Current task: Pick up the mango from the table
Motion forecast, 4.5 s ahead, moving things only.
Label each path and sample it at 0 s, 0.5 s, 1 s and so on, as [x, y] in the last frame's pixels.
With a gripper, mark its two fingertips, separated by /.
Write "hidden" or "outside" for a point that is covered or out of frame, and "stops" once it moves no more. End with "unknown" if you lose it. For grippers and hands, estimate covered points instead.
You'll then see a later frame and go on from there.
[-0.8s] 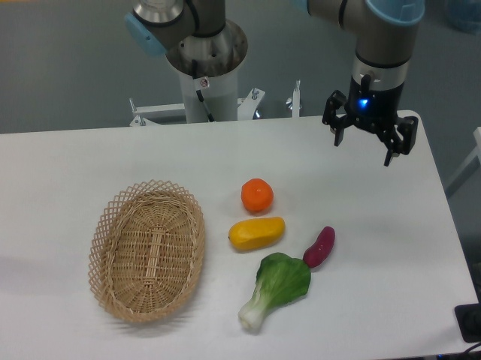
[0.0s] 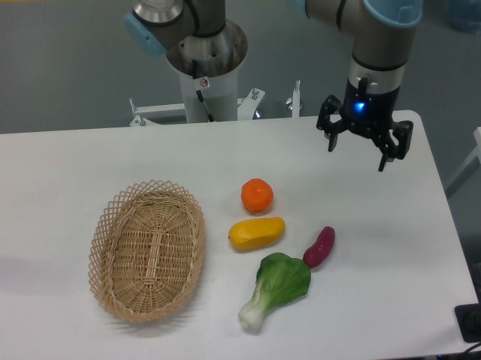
yellow mango: [256, 233] [256, 233] [256, 233] [256, 233] [256, 233] [256, 233] [256, 233] [256, 231] [267, 234] [282, 234]
gripper: [379, 168]/[333, 150] [360, 185]/[313, 168] [325, 207]/[281, 191] [289, 222]/[256, 198] [272, 235]/[244, 208] [266, 241]/[239, 216] [263, 246]/[237, 223] [258, 242]/[244, 230] [270, 240]/[255, 230] [289, 238]/[269, 231]

